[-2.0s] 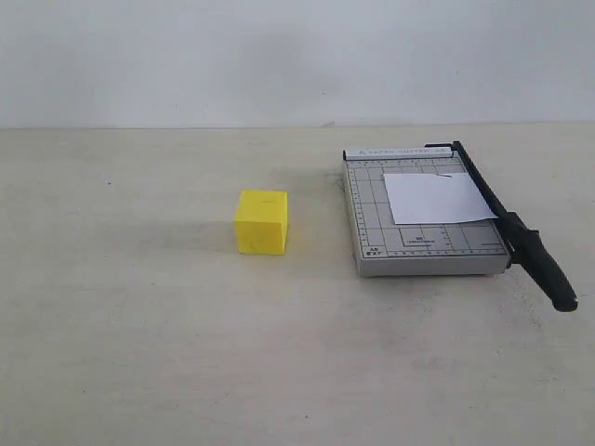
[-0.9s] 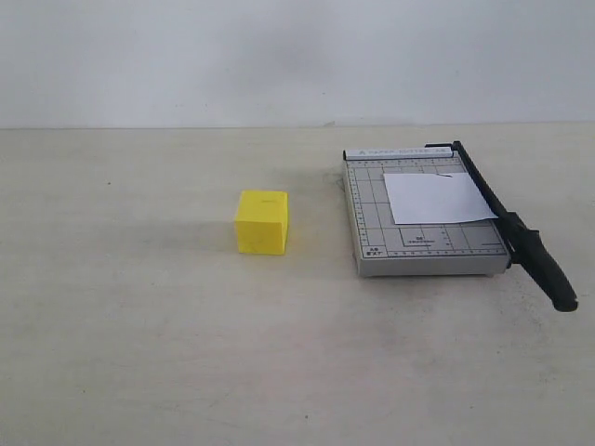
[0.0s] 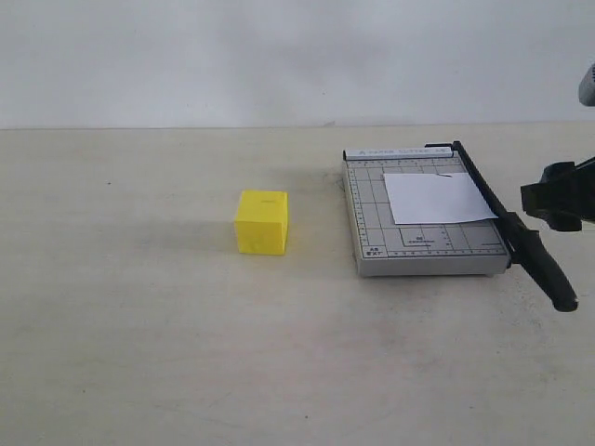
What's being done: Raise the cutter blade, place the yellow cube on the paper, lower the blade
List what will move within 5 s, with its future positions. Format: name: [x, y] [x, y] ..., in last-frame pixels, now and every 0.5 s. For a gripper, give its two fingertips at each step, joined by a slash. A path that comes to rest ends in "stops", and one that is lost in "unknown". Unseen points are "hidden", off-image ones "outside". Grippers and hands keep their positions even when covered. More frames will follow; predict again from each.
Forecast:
black cutter blade with handle: [522, 236] [522, 236] [522, 236] [522, 236] [522, 236] [531, 214] [529, 183] stops
robot's right gripper: [556, 179]/outside [563, 202]/outside [583, 187]/outside [574, 213]/outside [566, 252]/outside [588, 217]/outside outside outside outside outside outside

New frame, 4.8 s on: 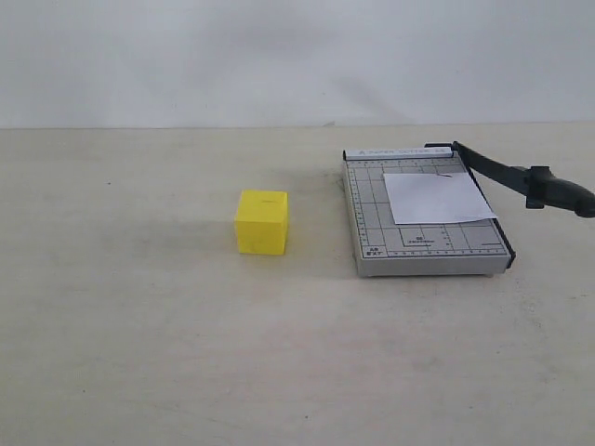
white paper sheet: [437, 198] [437, 198] [437, 198] [437, 198] [438, 198] [440, 199] [442, 199] [444, 201] [454, 203] [458, 203] [461, 202]
robot's left gripper: outside outside [282, 151]/[285, 152] [398, 152]/[402, 152] [419, 180]/[422, 181] [429, 211]/[432, 212] [428, 151]/[431, 151] [433, 206]/[436, 206] [449, 214]/[452, 214] [449, 176]/[452, 176] [419, 202]/[422, 202]

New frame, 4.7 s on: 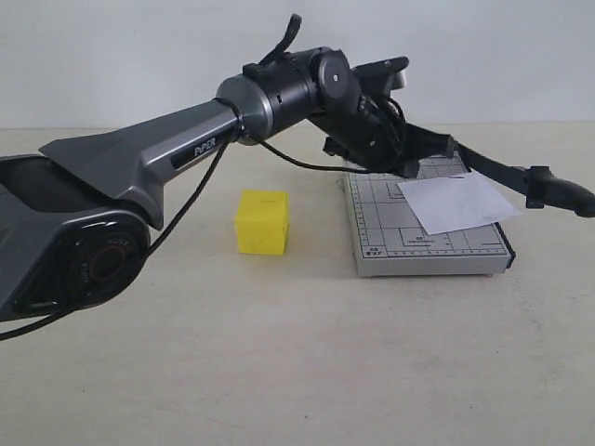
yellow cube: [262, 222] [262, 222] [262, 222] [262, 222] [262, 222] [262, 222] [262, 222] [262, 222] [261, 223] [232, 189] [296, 156]
white paper sheet: [458, 203] [463, 201] [468, 200] stops
robot's left gripper: [417, 171]/[420, 172] [422, 205]/[426, 206] [437, 209]/[440, 210] [432, 171]/[435, 172] [361, 92]/[364, 93] [363, 106]/[367, 107] [218, 178]/[294, 188] [239, 193]/[315, 197] [249, 210]/[295, 214] [216, 162]/[264, 177] [294, 105]/[342, 122]

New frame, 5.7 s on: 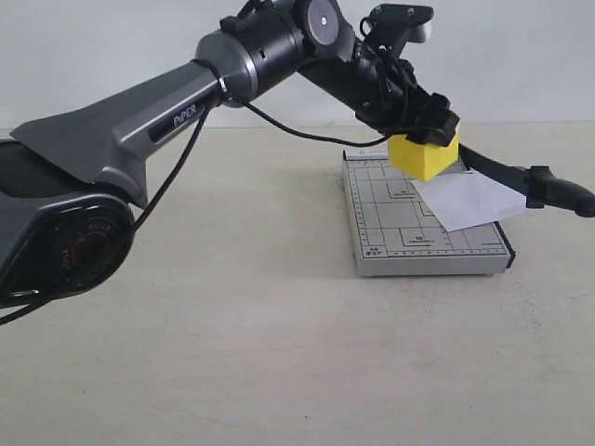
yellow cube: [424, 148] [429, 175] [442, 193] stops
robot's left gripper: [410, 124]/[452, 139] [431, 141]/[468, 166] [434, 169]/[468, 197] [435, 169]/[467, 197] [430, 156]/[475, 196] [361, 58]/[365, 59] outside [148, 22]/[152, 23] outside stops

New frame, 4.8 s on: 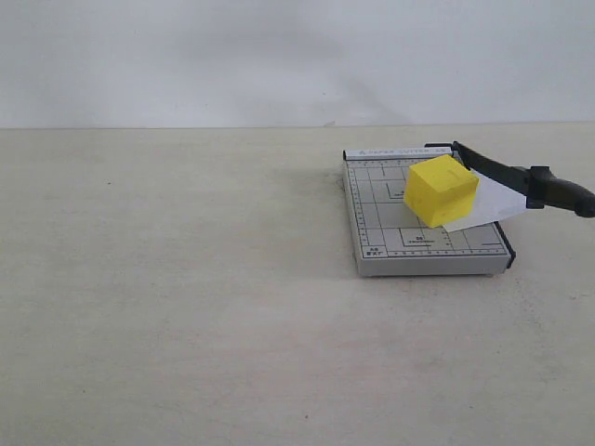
black cutter blade with handle: [529, 183] [529, 183] [529, 183] [529, 183] [529, 183] [529, 183] [529, 183] [528, 196] [524, 230] [521, 241] [521, 241]
robot's right gripper: outside outside outside outside [578, 101]/outside [578, 157]/outside [588, 166]/outside [583, 198]/outside [567, 253]/[589, 254] [561, 264]/[583, 265] [561, 289]/outside

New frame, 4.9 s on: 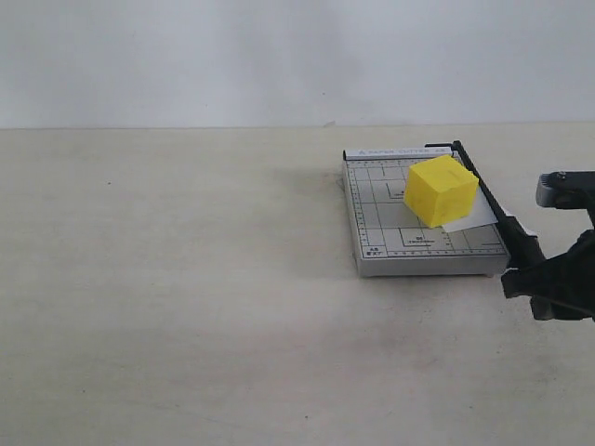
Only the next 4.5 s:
robot's right gripper: [554, 285]/[593, 287] outside outside outside outside outside outside stops

